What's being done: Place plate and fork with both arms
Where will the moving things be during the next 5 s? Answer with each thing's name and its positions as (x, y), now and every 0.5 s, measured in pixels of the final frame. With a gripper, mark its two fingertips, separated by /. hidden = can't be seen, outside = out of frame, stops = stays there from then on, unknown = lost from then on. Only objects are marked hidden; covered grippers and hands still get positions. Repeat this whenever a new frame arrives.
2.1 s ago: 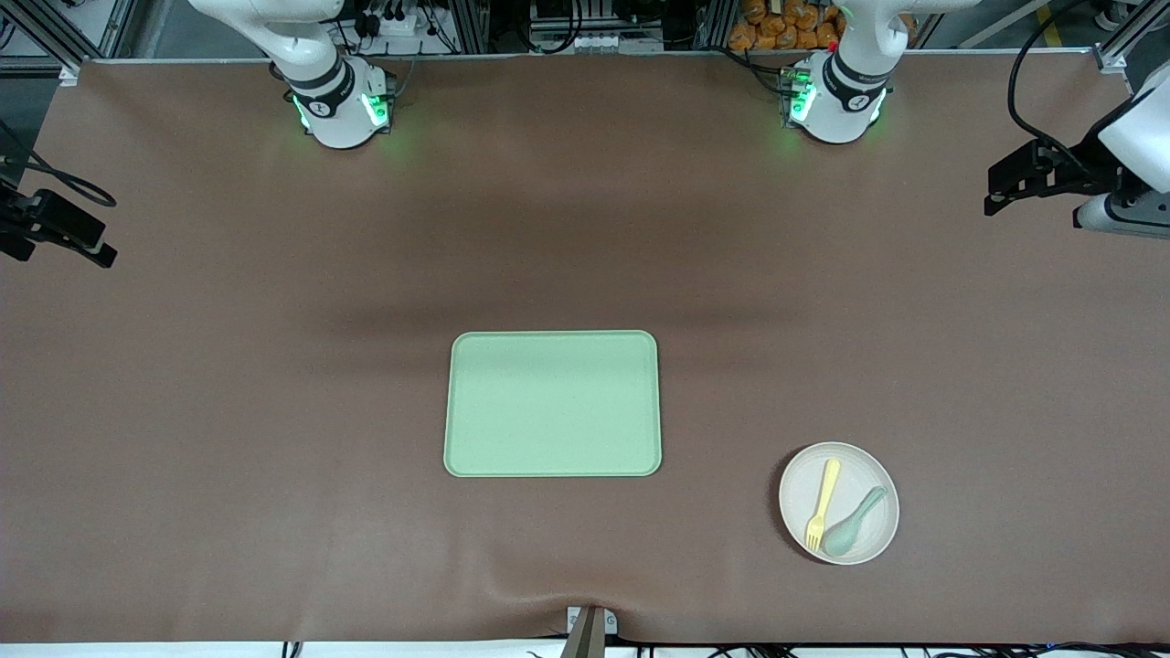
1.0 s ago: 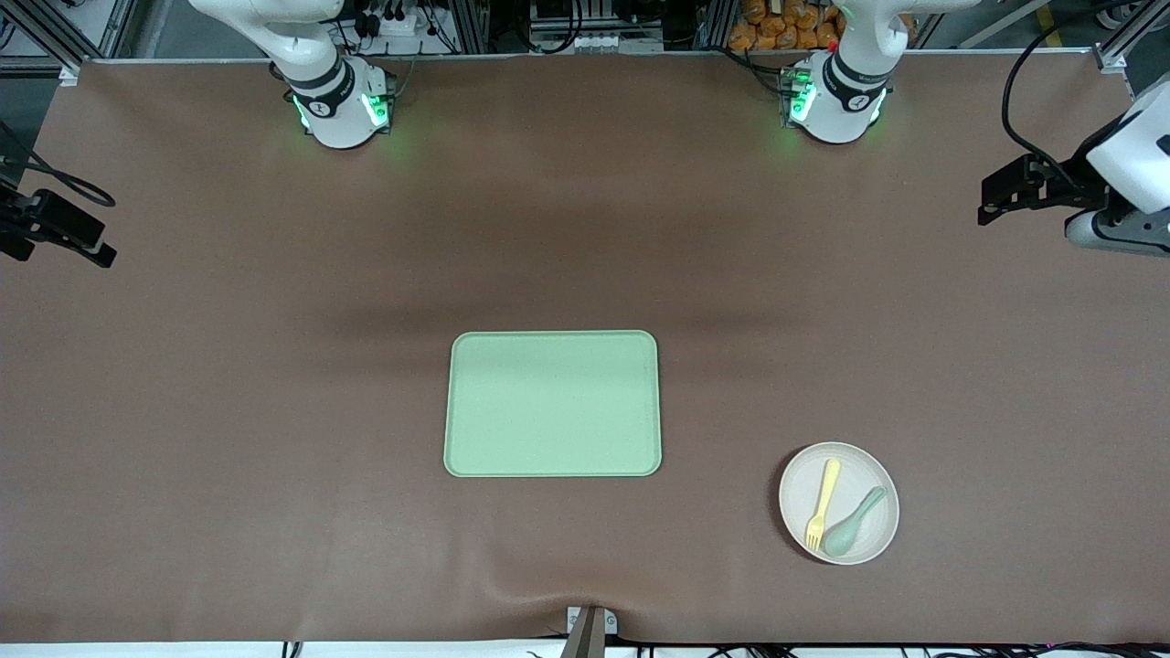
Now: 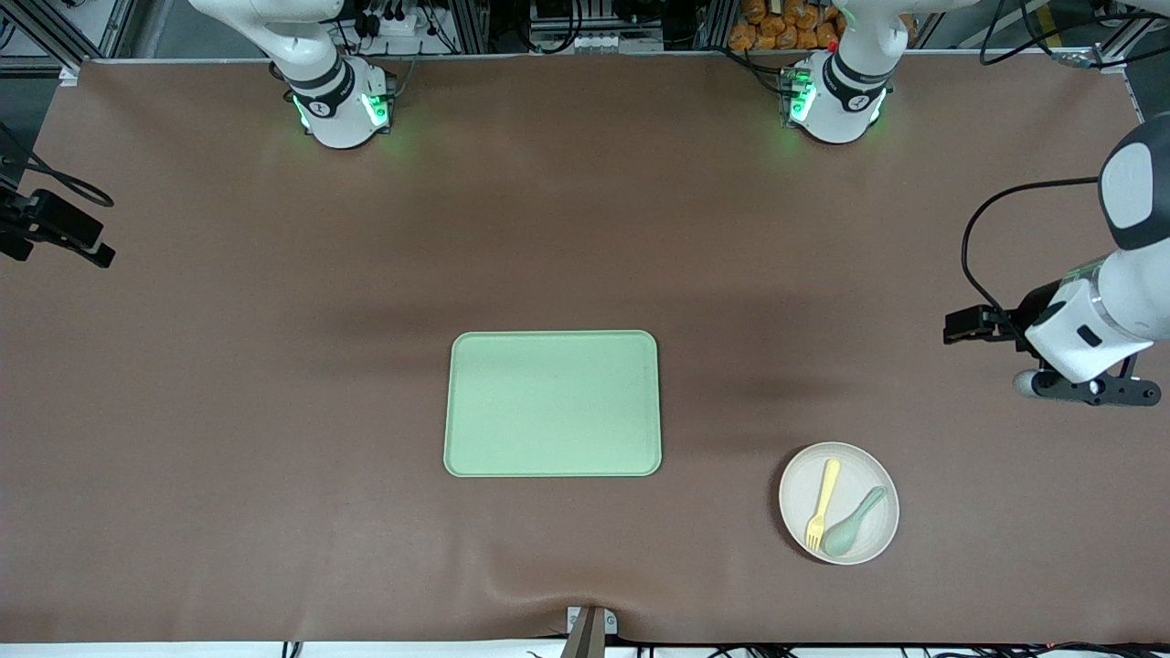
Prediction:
beige round plate: (839, 503) (839, 503) (839, 503) (839, 503) (839, 503) (839, 503) (839, 503) (839, 503) (839, 503) (824, 499) (801, 493)
yellow fork: (823, 504) (823, 504) (823, 504) (823, 504) (823, 504) (823, 504) (823, 504) (823, 504) (823, 504) (808, 499) (786, 491)
pale green spoon: (852, 525) (852, 525) (852, 525) (852, 525) (852, 525) (852, 525) (852, 525) (852, 525) (852, 525) (834, 523) (808, 520)
robot's left gripper: (948, 339)/(1014, 345) (946, 374)/(1008, 377) (945, 397)/(1005, 399) (933, 418)/(991, 418) (920, 441)/(975, 438) (921, 462)/(972, 451) (901, 480)/(944, 458) (859, 479)/(898, 455) (849, 477)/(885, 455) (865, 475)/(875, 470) (852, 476)/(855, 475)

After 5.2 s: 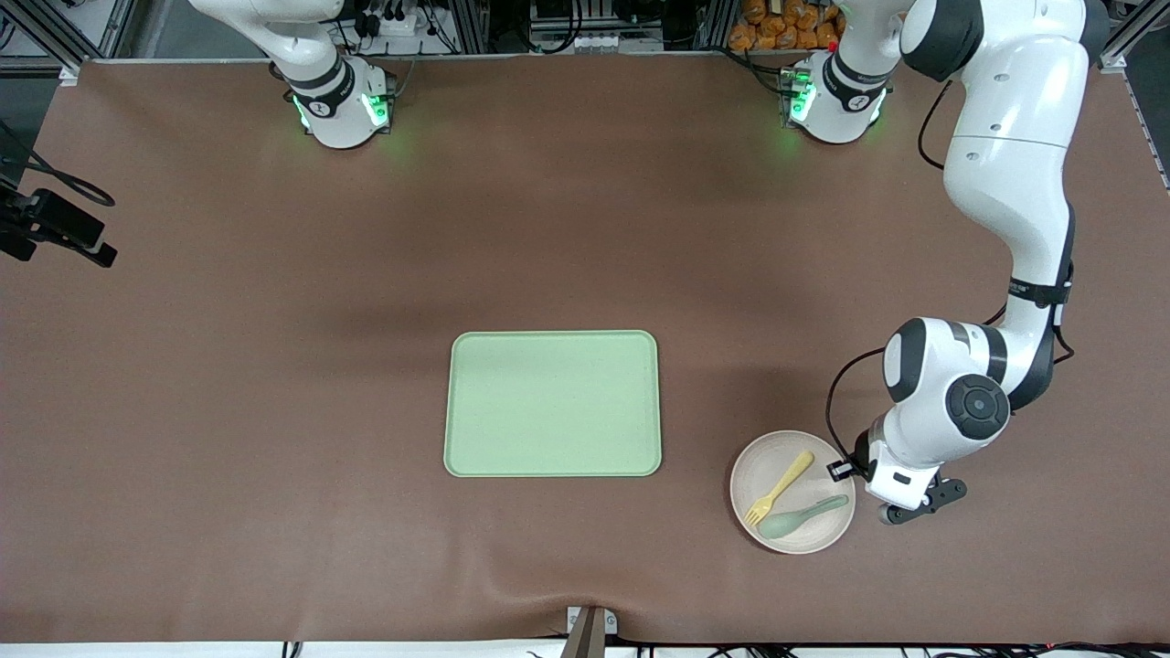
beige round plate: (793, 492) (727, 464) (661, 435) (619, 423) (589, 414) (566, 408) stops
yellow fork: (779, 488) (714, 461) (650, 435) (608, 424) (579, 417) (557, 411) stops
pale green spoon: (799, 519) (737, 490) (674, 461) (634, 445) (604, 433) (583, 424) stops
robot's left gripper: (842, 471)/(845, 470) (818, 451)/(820, 450) (715, 403)/(718, 401) (662, 383)/(665, 382) (622, 374)/(624, 372) (597, 365)/(599, 363) (589, 362)/(591, 360) (591, 376)/(599, 363) (627, 402)/(654, 360) (788, 446)/(810, 393) (894, 402)/(925, 349)
robot's right gripper: (34, 254)/(109, 260) (34, 253)/(109, 260) (34, 253)/(109, 259) (35, 253)/(109, 259) (35, 253)/(110, 259) (35, 253)/(110, 259) (34, 253)/(109, 259) (32, 256)/(105, 264) (61, 273)/(131, 279) (147, 319)/(213, 323) (303, 373)/(363, 378)

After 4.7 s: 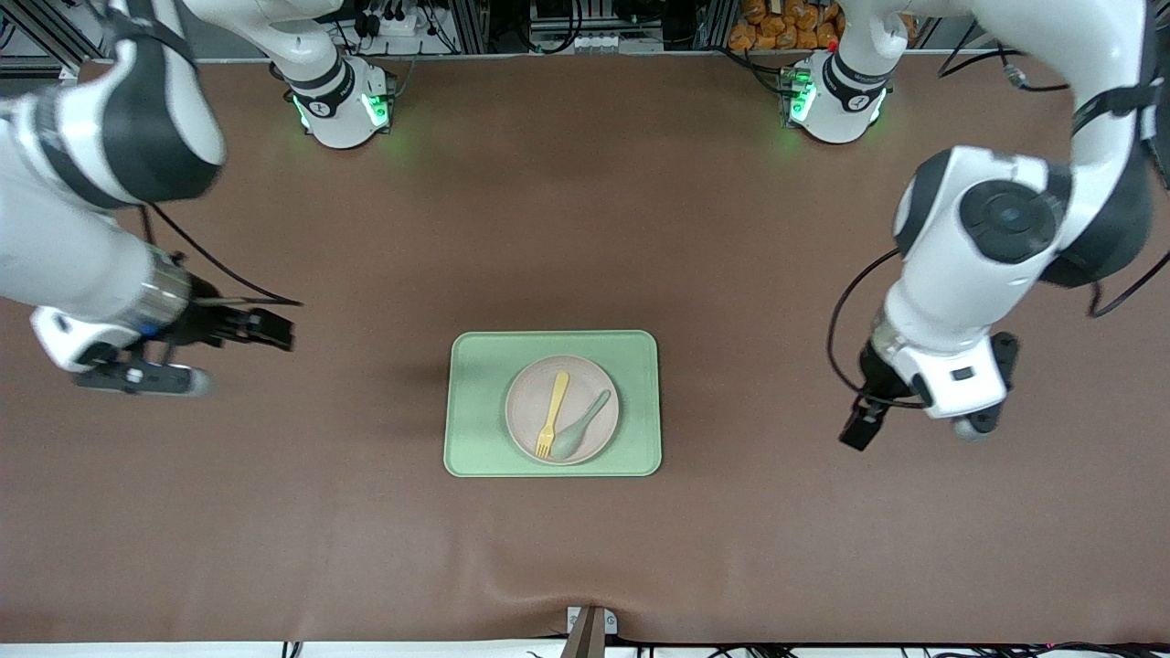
yellow fork: (552, 415) (552, 415) (552, 415) (552, 415) (552, 415) (552, 415) (552, 415) (552, 415) (546, 415) (538, 409) (509, 410)
robot's left gripper: (852, 438)/(875, 383) (919, 359)/(962, 312) (949, 280)/(1013, 253) (967, 233)/(1043, 230) (975, 212)/(1056, 219) (975, 213)/(1055, 218) (968, 225)/(1047, 229) (966, 229)/(1044, 233) (969, 235)/(1047, 239) stops
robot's right gripper: (226, 341)/(290, 345) (373, 405)/(432, 411) (463, 421)/(517, 427) (507, 416)/(552, 420) (521, 412)/(560, 414) (529, 407)/(564, 410) (541, 406)/(560, 407) (541, 406)/(558, 407) (540, 409)/(549, 410) (534, 398)/(543, 399) (505, 401)/(514, 403)

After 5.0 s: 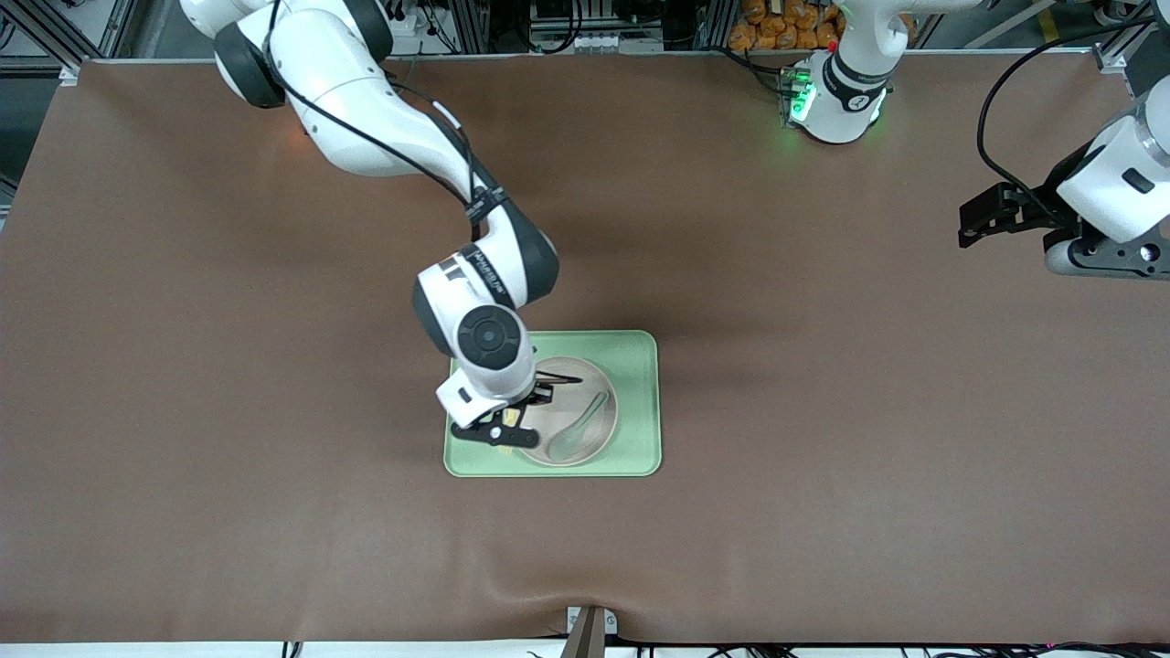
yellow fork: (510, 409) (498, 413) (486, 417) stops
robot's right gripper: (510, 399)/(519, 400) (472, 416)/(482, 416) (474, 415)/(483, 415) (459, 412)/(488, 412) (395, 419)/(450, 422) (265, 403)/(325, 413) (181, 371)/(240, 386) (113, 307)/(181, 319) (52, 270)/(125, 284) (40, 264)/(113, 277) (45, 239)/(116, 252)

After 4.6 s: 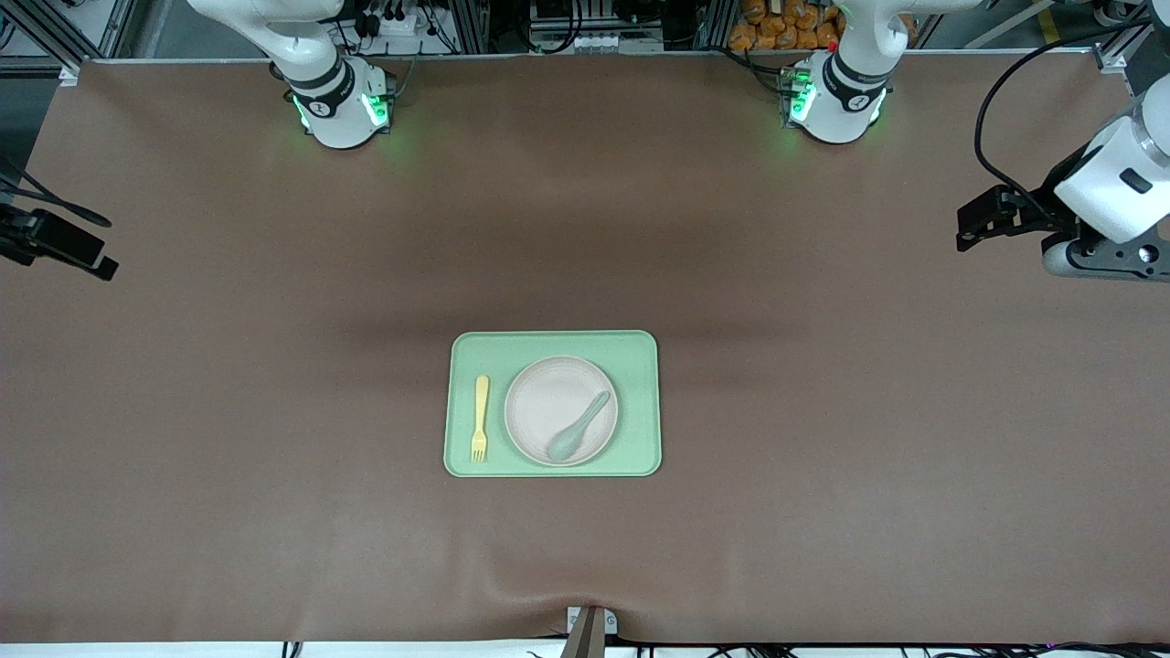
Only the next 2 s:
robot's right gripper: (37, 259)/(110, 273) (40, 238)/(111, 251) (16, 237)/(89, 251) (19, 239)/(92, 253) unknown

